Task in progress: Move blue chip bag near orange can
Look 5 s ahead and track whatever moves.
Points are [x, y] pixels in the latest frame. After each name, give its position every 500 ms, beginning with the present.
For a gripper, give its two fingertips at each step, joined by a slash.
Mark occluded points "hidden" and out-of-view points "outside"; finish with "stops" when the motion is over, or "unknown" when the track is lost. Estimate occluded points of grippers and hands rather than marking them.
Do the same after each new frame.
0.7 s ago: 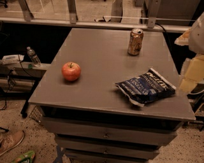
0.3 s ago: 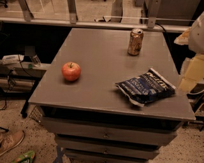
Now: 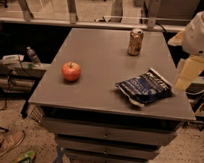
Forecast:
blue chip bag: [147, 87] [147, 87] [147, 87] [147, 87] [146, 87] [151, 76] [155, 70] [158, 66] [162, 63] [166, 59] [168, 54]
robot gripper: [168, 44]/[174, 93] [155, 52]/[167, 96] [145, 60]/[162, 100] [139, 68]/[156, 101] [138, 77]/[147, 96] [145, 69]/[150, 81] [150, 63]/[152, 73] [153, 60]/[154, 69] [157, 57]/[157, 66] [161, 54]/[161, 62] [163, 50]/[162, 57]

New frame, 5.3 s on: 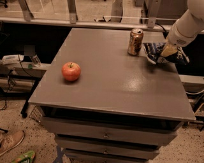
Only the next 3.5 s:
blue chip bag: [165, 53] [162, 53] [160, 54] stops
robot gripper: [161, 48]/[161, 56] [158, 49]/[158, 56] [156, 50]/[156, 57] [155, 50]/[155, 57] [155, 50]/[155, 57] [155, 47]/[157, 61] [155, 44]/[159, 64] [156, 43]/[161, 67]

